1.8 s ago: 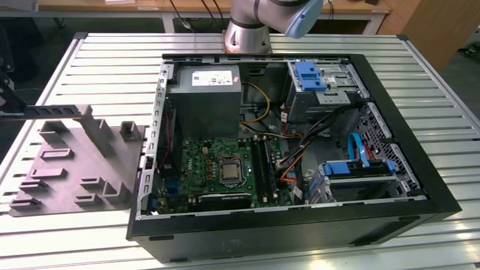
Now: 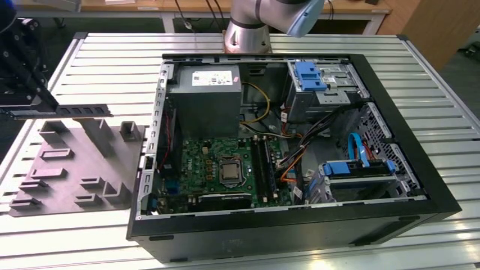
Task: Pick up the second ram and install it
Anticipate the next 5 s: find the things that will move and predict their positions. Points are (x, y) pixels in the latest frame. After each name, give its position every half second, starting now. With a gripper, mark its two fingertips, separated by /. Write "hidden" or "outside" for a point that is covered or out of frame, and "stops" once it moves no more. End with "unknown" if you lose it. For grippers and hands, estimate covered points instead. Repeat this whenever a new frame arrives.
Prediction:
blue RAM stick: (60, 112) (69, 111) (78, 111) (86, 111) (95, 110) (104, 110) (114, 110) (123, 109) (130, 109) (138, 108) (144, 108)
gripper: (55, 116)/(55, 117) (65, 116)/(64, 117) (75, 115)/(74, 116) (84, 115)/(83, 116) (93, 115)/(92, 115) (102, 114)/(102, 115) (111, 114)/(110, 115) (119, 113)/(119, 114) (127, 113)/(127, 114) (133, 113)/(133, 113) (141, 112)/(140, 113)

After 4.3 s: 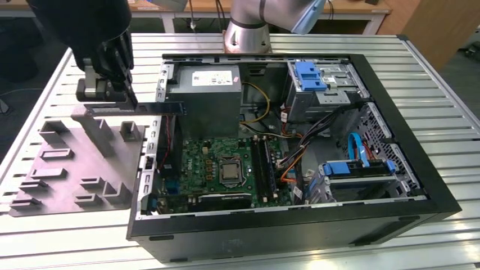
blue RAM stick: (136, 109) (141, 108) (149, 108) (157, 107) (166, 106) (174, 105) (183, 104) (192, 103) (202, 102) (212, 101) (220, 101)
gripper: (131, 113)/(131, 114) (138, 112)/(137, 113) (145, 111)/(145, 112) (154, 110)/(154, 111) (163, 109)/(162, 110) (172, 108)/(171, 109) (180, 107)/(180, 108) (190, 106)/(190, 106) (199, 105)/(199, 105) (207, 104)/(207, 104) (216, 103)/(216, 104)

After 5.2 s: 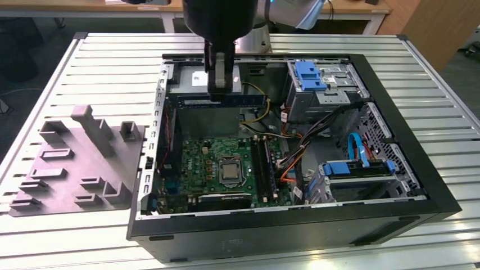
blue RAM stick: (223, 101) (226, 103) (229, 105) (230, 106) (230, 107) (233, 109) (236, 111) (238, 113) (240, 114) stops
gripper: (219, 103)/(219, 104) (224, 105)/(224, 106) (227, 107)/(227, 108) (228, 107)/(228, 108) (229, 109)/(229, 110) (231, 112)/(231, 112) (234, 113)/(234, 114) (237, 115)/(237, 115) (238, 116)/(238, 117) stops

